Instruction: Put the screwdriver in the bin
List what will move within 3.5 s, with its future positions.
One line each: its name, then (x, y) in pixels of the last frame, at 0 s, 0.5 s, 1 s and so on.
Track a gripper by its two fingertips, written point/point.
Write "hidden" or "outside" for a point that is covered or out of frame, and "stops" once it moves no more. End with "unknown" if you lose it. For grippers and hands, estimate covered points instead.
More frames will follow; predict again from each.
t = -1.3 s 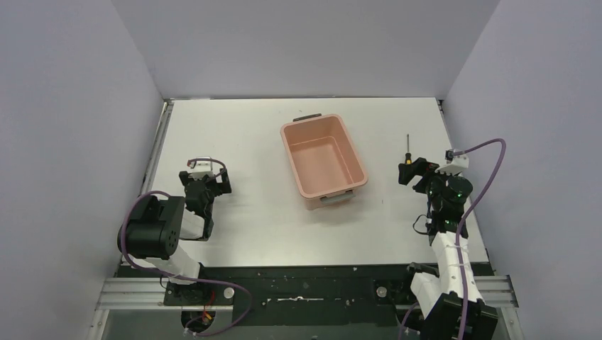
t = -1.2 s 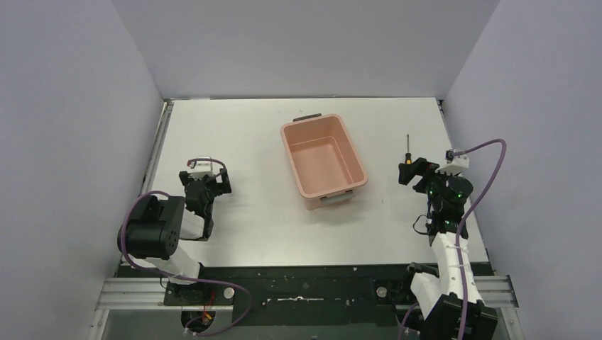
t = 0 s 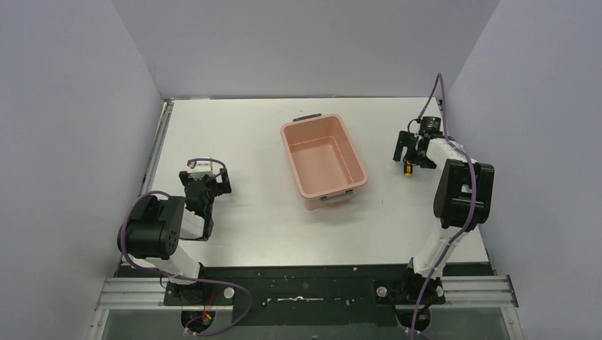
screwdriver with black and yellow handle: (408, 156) (411, 151) (377, 120) hidden hidden hidden (319, 174) (319, 174)
right gripper: (396, 160)/(430, 167) (406, 162)/(415, 163) (375, 138)/(385, 139) (342, 149)/(351, 150) (319, 182)/(328, 182) (310, 179)/(338, 176) (343, 147)/(382, 145) (393, 133)/(433, 135)

